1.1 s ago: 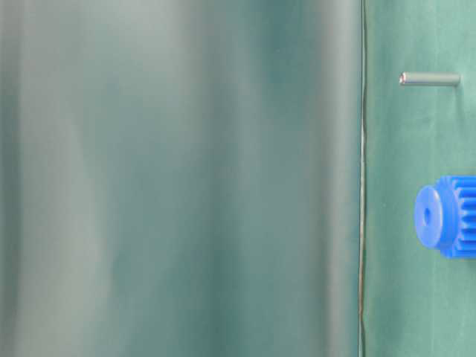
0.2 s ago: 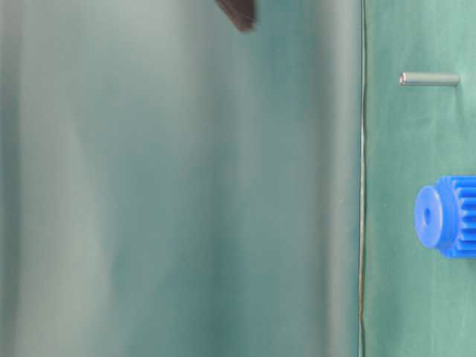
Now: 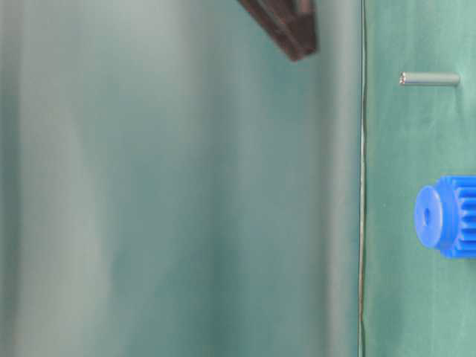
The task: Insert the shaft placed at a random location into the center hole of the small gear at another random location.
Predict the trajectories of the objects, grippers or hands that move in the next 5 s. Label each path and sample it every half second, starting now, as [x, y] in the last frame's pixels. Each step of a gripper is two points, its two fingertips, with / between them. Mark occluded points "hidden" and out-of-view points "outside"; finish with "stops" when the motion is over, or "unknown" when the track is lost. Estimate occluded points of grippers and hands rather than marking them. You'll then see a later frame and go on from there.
silver metal shaft: [430, 79] [430, 79] [419, 81] [392, 85] [365, 90] [358, 117] [361, 171] [364, 205] [368, 220] [402, 219] [396, 219]
black robot gripper: [311, 51]/[297, 57] [390, 82]/[370, 80] [414, 90]/[392, 85] [380, 93]/[366, 89] [347, 97]/[341, 92] [338, 124]/[334, 119] [339, 178]/[335, 173] [341, 212]/[338, 207] [345, 229]/[341, 223] [379, 231]/[374, 225] [373, 231]/[368, 225]

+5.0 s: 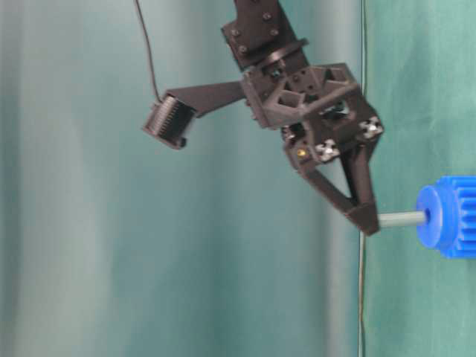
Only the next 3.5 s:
silver metal shaft: [396, 219] [396, 218] [396, 217] [381, 219] [403, 217] hidden hidden hidden
black robot gripper: [373, 231]/[367, 225] [373, 231]/[368, 225] [374, 230]/[369, 224] [358, 229]/[354, 223] [380, 228]/[375, 222] [400, 228]/[391, 220] [410, 229]/[397, 219] [420, 230]/[402, 218]

